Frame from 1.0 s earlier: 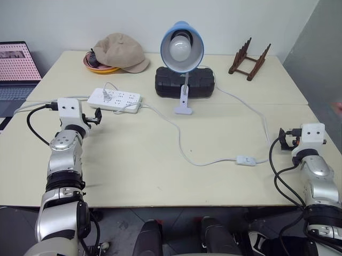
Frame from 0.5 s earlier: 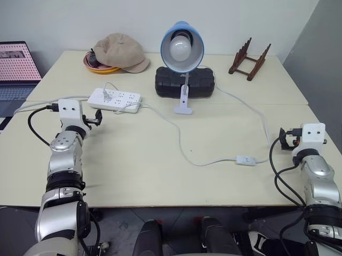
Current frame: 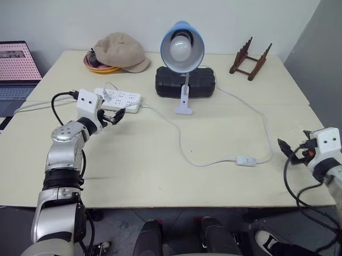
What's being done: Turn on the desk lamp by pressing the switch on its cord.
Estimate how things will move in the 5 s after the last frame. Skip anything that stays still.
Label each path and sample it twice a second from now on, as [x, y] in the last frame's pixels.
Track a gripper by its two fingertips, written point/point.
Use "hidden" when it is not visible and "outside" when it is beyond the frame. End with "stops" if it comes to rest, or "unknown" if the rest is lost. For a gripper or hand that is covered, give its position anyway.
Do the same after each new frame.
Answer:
white inline cord switch: [245, 161] [245, 161] [245, 161] [245, 161] [234, 154] [219, 142] [204, 131] [201, 130] [201, 129] [202, 129] [205, 132]
left gripper: [125, 108]/[102, 99] [164, 145]/[154, 124] [191, 168]/[190, 140] [196, 167]/[194, 138] [199, 162]/[194, 136] [203, 153]/[194, 133] [207, 145]/[194, 130] [208, 139]/[196, 127] [207, 136]/[198, 127] [199, 133]/[192, 125] [183, 132]/[174, 118]
right gripper: [278, 139]/[303, 131] [260, 157]/[271, 141] [249, 171]/[250, 150] [245, 169]/[246, 155] [236, 159]/[237, 149] [223, 147]/[221, 136] [209, 134]/[205, 123] [206, 133]/[203, 122] [205, 133]/[202, 122] [206, 133]/[203, 122] [208, 136]/[206, 125]

